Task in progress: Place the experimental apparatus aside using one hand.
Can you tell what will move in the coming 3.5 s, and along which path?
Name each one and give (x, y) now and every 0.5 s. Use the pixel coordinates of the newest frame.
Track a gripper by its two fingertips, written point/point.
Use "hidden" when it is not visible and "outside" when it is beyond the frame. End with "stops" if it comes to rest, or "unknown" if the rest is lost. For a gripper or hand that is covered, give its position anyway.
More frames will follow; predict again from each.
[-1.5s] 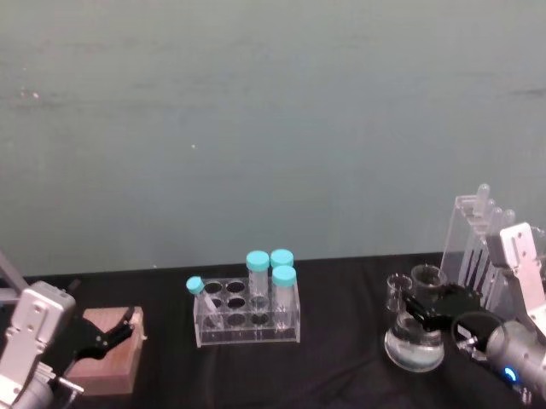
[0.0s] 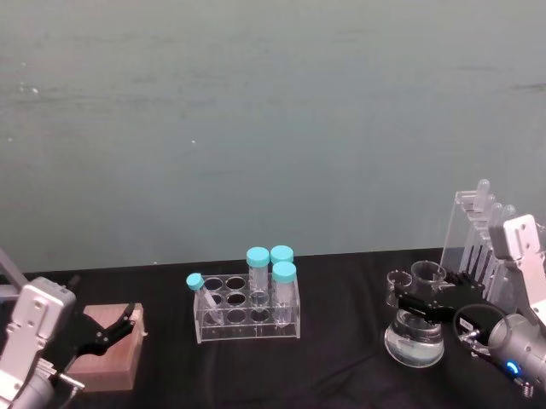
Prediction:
right gripper: (397, 290)/(442, 273) (400, 290)/(447, 271) (407, 291)/(456, 271) (407, 296)/(456, 275) (404, 302)/(454, 279) (392, 310)/(440, 284) (369, 319)/(412, 291) (359, 325)/(399, 295)

